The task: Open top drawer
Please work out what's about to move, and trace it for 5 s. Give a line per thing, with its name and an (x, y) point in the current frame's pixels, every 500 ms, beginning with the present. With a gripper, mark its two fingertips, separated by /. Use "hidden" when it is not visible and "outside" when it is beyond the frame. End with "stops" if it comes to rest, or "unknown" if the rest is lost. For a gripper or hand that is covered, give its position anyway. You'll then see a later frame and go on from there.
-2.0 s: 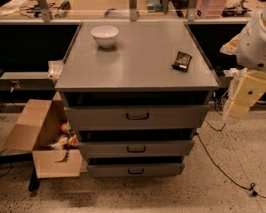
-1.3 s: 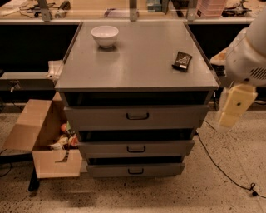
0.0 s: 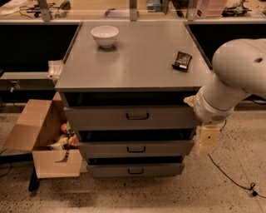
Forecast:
gray top drawer: (136, 112) (136, 112) (136, 112) (136, 112) (136, 112) (136, 114) (137, 118) stops
robot gripper with yellow fingers: (184, 100)/(202, 155) (183, 102)/(200, 152) (179, 102)/(196, 148) (175, 101)/(190, 143) (170, 102)/(178, 135) (172, 107)/(176, 129) (173, 113)/(176, 130) (174, 114)/(176, 131) (174, 116)/(177, 131) (174, 115)/(177, 132) (175, 114)/(178, 134)

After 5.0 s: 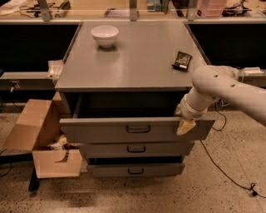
gray top drawer: (137, 119) (137, 119) (137, 119) (137, 121) (137, 123) (137, 125) (137, 127) (137, 128) (138, 130) stops
robot gripper with yellow fingers: (175, 114)/(178, 134) (174, 111)/(183, 142) (174, 107)/(187, 150) (174, 114)/(184, 151) (173, 121)/(182, 151) (174, 126)/(180, 148) (174, 131)/(178, 146) (175, 133)/(179, 149) (175, 135)/(180, 152) (175, 136)/(182, 156) (174, 132)/(185, 161)

